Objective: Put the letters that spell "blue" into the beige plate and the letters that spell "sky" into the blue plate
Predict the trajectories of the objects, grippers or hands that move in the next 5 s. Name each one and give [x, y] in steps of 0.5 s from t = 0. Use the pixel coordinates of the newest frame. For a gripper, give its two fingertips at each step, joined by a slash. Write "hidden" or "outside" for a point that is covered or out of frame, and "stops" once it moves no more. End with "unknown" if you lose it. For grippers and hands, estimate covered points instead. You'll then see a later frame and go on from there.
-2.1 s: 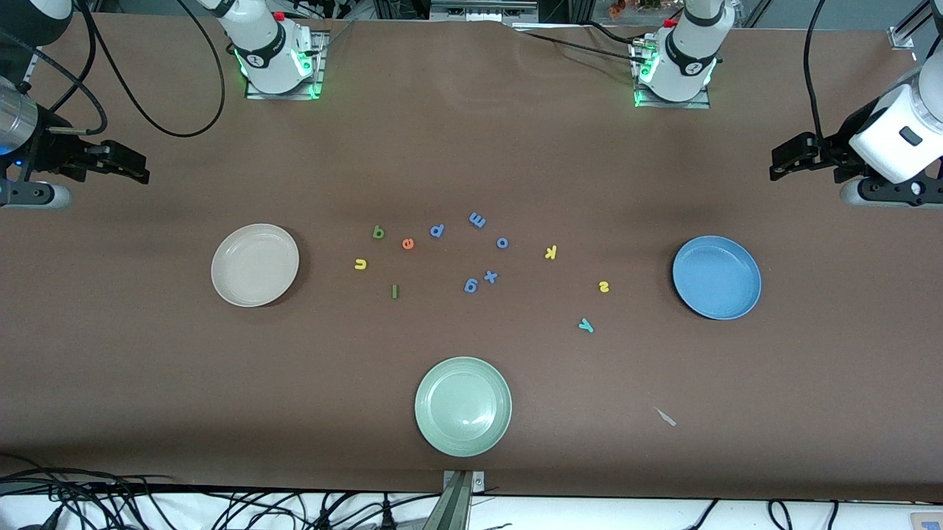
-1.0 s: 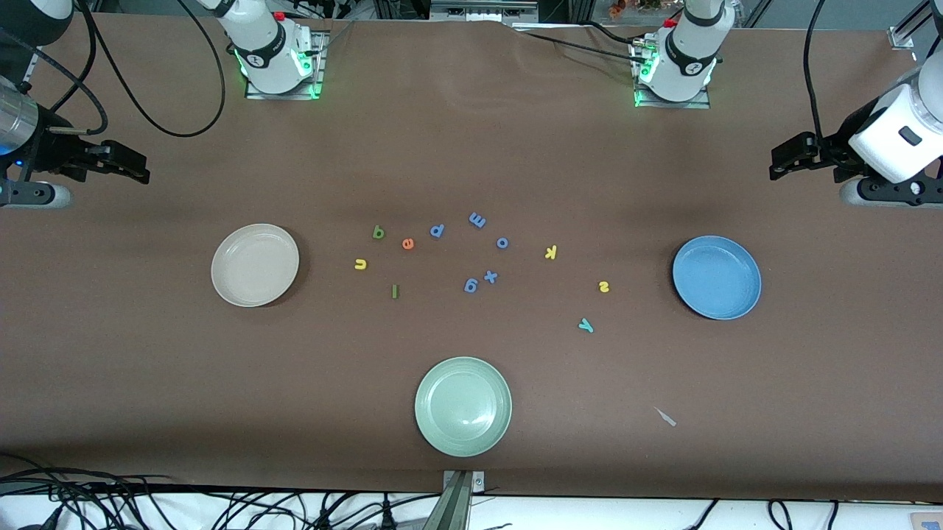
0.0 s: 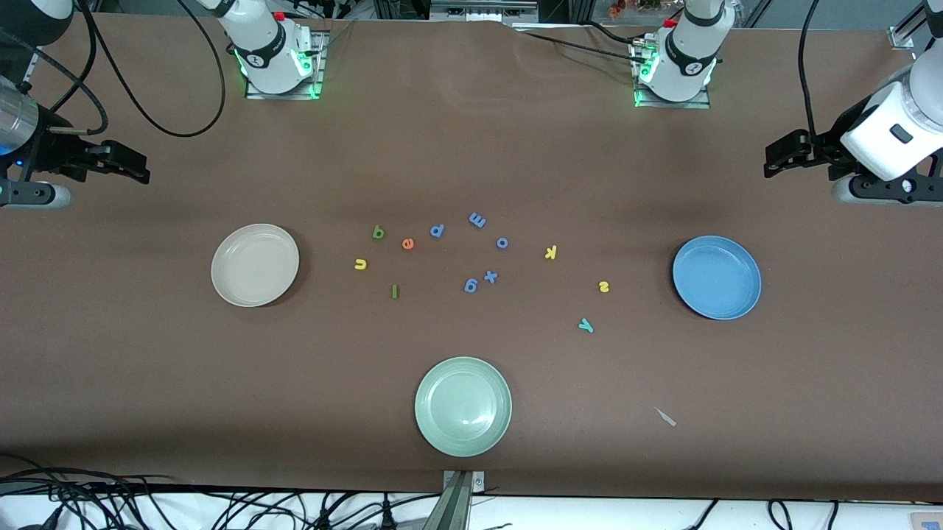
robot's left gripper: [767, 171]/[826, 173] [767, 171]/[826, 173] [767, 171]/[826, 173] [767, 171]/[826, 173] [755, 167]/[815, 171] [783, 172]/[842, 171] [760, 170]/[818, 172] [711, 197]/[764, 202] [633, 230]/[676, 239] [567, 244]/[604, 249] [530, 241]/[566, 244]
robot's right gripper: [89, 177]/[146, 179] [89, 177]/[146, 179] [89, 177]/[146, 179] [89, 177]/[146, 179] [106, 186]/[163, 186] [189, 231]/[240, 224] [275, 265]/[320, 263] [315, 266]/[355, 269] [333, 261]/[370, 267] [341, 261]/[377, 267] [351, 264]/[370, 268]

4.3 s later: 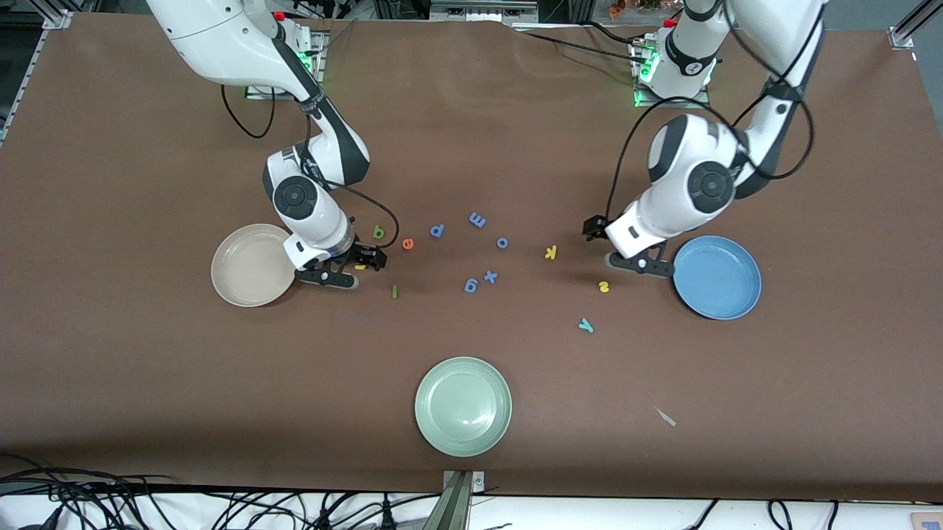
yellow letter u: [361, 264] [361, 264] [361, 264] [358, 264] hidden hidden hidden [267, 265] stops
yellow letter k: [551, 252] hidden hidden hidden [550, 274] [550, 274] [550, 274] [550, 274] [552, 275] [555, 277] [636, 277]
robot's left gripper: [589, 237]/[628, 244] [543, 244]/[579, 248] [526, 243]/[560, 246] [538, 248]/[552, 249] [546, 250]/[546, 251] [544, 271]/[564, 272] [538, 269]/[562, 267] [537, 270]/[560, 267] [544, 270]/[554, 268] [549, 273]/[558, 272] [636, 272]/[646, 272]
robot's right gripper: [340, 262]/[376, 268] [345, 262]/[375, 267] [356, 266]/[367, 268] [352, 263]/[362, 265] [305, 260]/[316, 260] [254, 262]/[268, 261] [277, 258]/[317, 257] [329, 247]/[368, 253] [354, 239]/[391, 246] [356, 231]/[392, 237] [357, 229]/[388, 235]

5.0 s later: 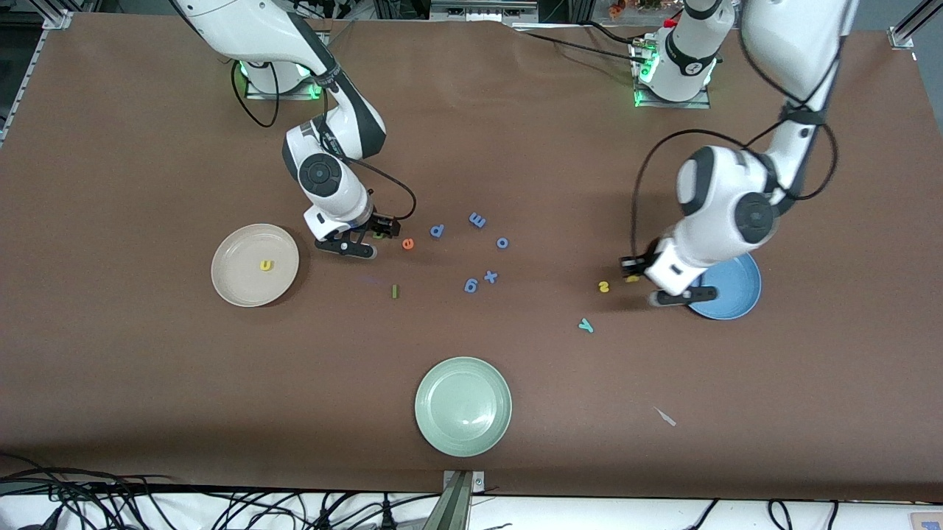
green letter b: [379, 233] [379, 233] [379, 233] hidden hidden hidden hidden [280, 262] stops
yellow letter k: [632, 277] [691, 274] [700, 272] [700, 271] [700, 271] [700, 271] [700, 271] [700, 271] [700, 271] hidden hidden
yellow letter s: [604, 286] [604, 286] [604, 286] [604, 286] [604, 286] [604, 286] [604, 287] [604, 287] [638, 290] [697, 286] [693, 286]
robot's left gripper: [627, 272]/[637, 272] [701, 268]/[711, 269] [685, 263]/[718, 269] [608, 261]/[642, 264] [589, 279]/[614, 281] [589, 280]/[611, 282] [592, 283]/[609, 284] [596, 284]/[605, 285] [634, 290]/[644, 291] [696, 278]/[708, 280] [679, 274]/[707, 282]
robot's right gripper: [356, 229]/[389, 235] [364, 232]/[383, 235] [369, 234]/[379, 236] [341, 240]/[352, 241] [269, 254]/[281, 253] [254, 260]/[287, 258] [308, 267]/[348, 269] [353, 278]/[391, 284] [368, 284]/[404, 290] [380, 286]/[398, 289] [391, 290]/[395, 291]

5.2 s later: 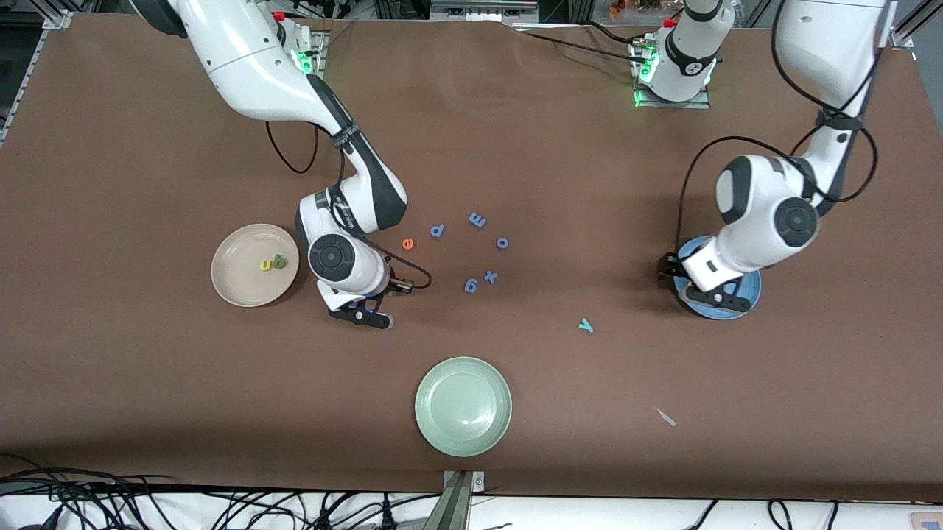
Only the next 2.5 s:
robot's left gripper: [659, 276]/[688, 283] [588, 300]/[616, 301] [576, 324]/[603, 324] [572, 324]/[596, 325] [575, 324]/[589, 325] [576, 324]/[587, 325]
robot's right gripper: [390, 286]/[393, 287] [351, 263]/[354, 264] [272, 253]/[276, 253] [251, 251]/[262, 250] [268, 251]/[307, 250] [334, 244]/[372, 252]

